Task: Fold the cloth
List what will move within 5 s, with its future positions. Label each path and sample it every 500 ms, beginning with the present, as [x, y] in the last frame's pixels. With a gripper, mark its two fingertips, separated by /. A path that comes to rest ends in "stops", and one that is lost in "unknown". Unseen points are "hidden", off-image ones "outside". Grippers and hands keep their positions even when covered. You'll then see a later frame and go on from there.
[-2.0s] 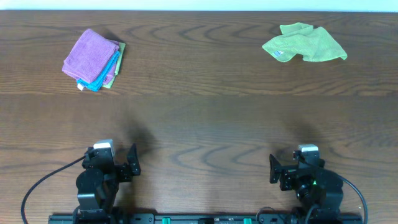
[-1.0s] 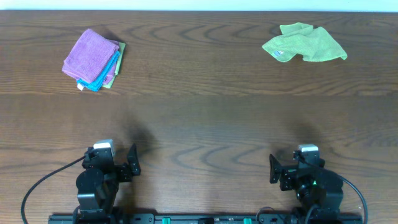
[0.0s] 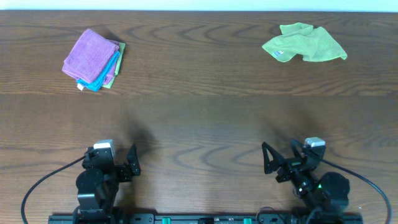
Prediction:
green cloth: [305, 44] [305, 44] [305, 44] [305, 44] [305, 44] [304, 44] [282, 49] [234, 59] [217, 66] [216, 101] [216, 118]
robot's right gripper: [264, 143]/[290, 140] [271, 118]/[295, 119] [271, 67]/[295, 73] [298, 28]/[322, 41] [300, 38]/[323, 52] [304, 54]/[310, 58] [276, 57]/[276, 57] [217, 46]/[217, 46] [213, 50]/[213, 50] [230, 72]/[221, 47] [212, 83]/[222, 83]

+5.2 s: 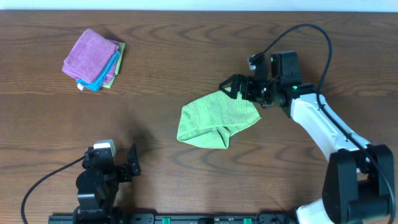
robot's right gripper: [221, 86]/[241, 91] [247, 70]/[278, 71] [250, 109]/[274, 109] [238, 113]/[254, 114] [237, 118]/[250, 118] [240, 118]/[249, 118] [238, 118]/[247, 118] [240, 118]/[245, 119] [241, 120]/[245, 120] [242, 115]/[242, 115] [224, 88]/[224, 88]

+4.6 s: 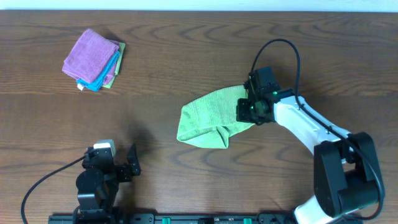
green cloth: [216, 118] [217, 116] [217, 111] [217, 109] [217, 109] [217, 109] [242, 111] [249, 110] stops
robot's left gripper: [104, 149]/[134, 146] [104, 149]/[134, 146] [104, 149]/[134, 146] [104, 149]/[134, 146] [104, 149]/[134, 146] [104, 149]/[134, 146] [104, 149]/[134, 146] [104, 149]/[134, 146] [104, 149]/[134, 146] [129, 152]/[150, 147] [151, 145]/[162, 143]
robot's right gripper: [241, 115]/[241, 115] [219, 81]/[219, 81] [216, 53]/[242, 58] [240, 87]/[242, 87] [240, 86]/[240, 86] [232, 86]/[232, 86] [269, 98]/[269, 98] [272, 101]/[283, 108] [287, 108]/[287, 108] [291, 175]/[306, 179] [288, 181]/[308, 186]

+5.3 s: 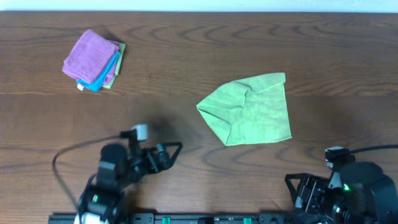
green cloth: [250, 110] [250, 110] [250, 110] [250, 110] [250, 110] [250, 110] [248, 109] [239, 100] [236, 98] stops
robot's left gripper: [164, 148]/[180, 143] [190, 111]/[216, 115] [215, 98]/[233, 116] [231, 102]/[242, 116] [234, 105]/[242, 116] [236, 106]/[236, 106] [217, 89]/[217, 90] [158, 51]/[184, 58] [198, 96]/[200, 97] [228, 114]/[228, 114] [221, 124]/[221, 125]
robot's right gripper: [287, 177]/[306, 181] [294, 173]/[312, 177] [298, 168]/[317, 171] [299, 167]/[319, 171] [300, 167]/[319, 171] [300, 168]/[319, 171] [300, 168]/[320, 171] [301, 167]/[321, 171] [316, 164]/[316, 164] [317, 170]/[317, 170] [317, 171]/[317, 171]

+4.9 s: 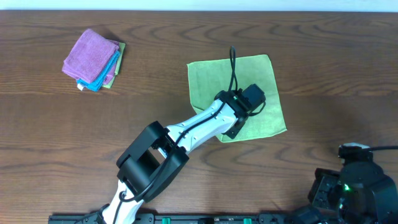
green cloth: [236, 98] [236, 98] [236, 98] [235, 99] [235, 100] [235, 100] [224, 109] [221, 111] stops
robot's left gripper: [220, 124]/[221, 124] [207, 139]/[207, 139] [205, 129]/[206, 130] [222, 122]/[222, 122] [205, 135]/[206, 135] [205, 135]/[206, 135] [182, 142]/[183, 143] [186, 122]/[187, 122] [159, 137]/[167, 137] [170, 148]/[180, 148] [175, 146]/[184, 144]
robot's right gripper: [317, 171]/[317, 171] [317, 171]/[317, 171] [317, 171]/[317, 171] [317, 170]/[317, 170] [317, 170]/[317, 170] [317, 170]/[317, 170] [313, 163]/[313, 163] [309, 162]/[311, 163] [266, 158]/[278, 161] [253, 156]/[263, 161] [257, 145]/[268, 153]

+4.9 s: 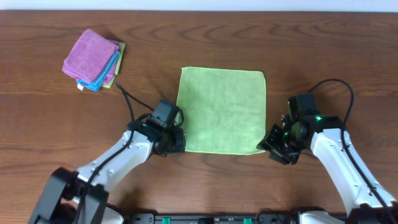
green cloth: [221, 111] [221, 111] [221, 111] [218, 115] [215, 113] [212, 105] [211, 93] [212, 97] [212, 97] [212, 99] [213, 104]
robot's left gripper: [174, 145]/[184, 144] [180, 145]/[180, 145] [180, 146]/[180, 146] [175, 154]/[175, 154] [171, 146]/[172, 146] [166, 109]/[166, 109] [170, 79]/[170, 79] [158, 101]/[176, 97] [167, 80]/[168, 80] [175, 96]/[175, 96] [175, 107]/[175, 107]
robot's right gripper: [258, 147]/[269, 155] [254, 150]/[262, 157] [259, 149]/[265, 154] [262, 155]/[262, 155] [264, 145]/[264, 145] [256, 107]/[256, 107] [254, 77]/[254, 77] [252, 96]/[263, 105] [254, 84]/[254, 84] [247, 98]/[247, 98] [249, 108]/[249, 108]

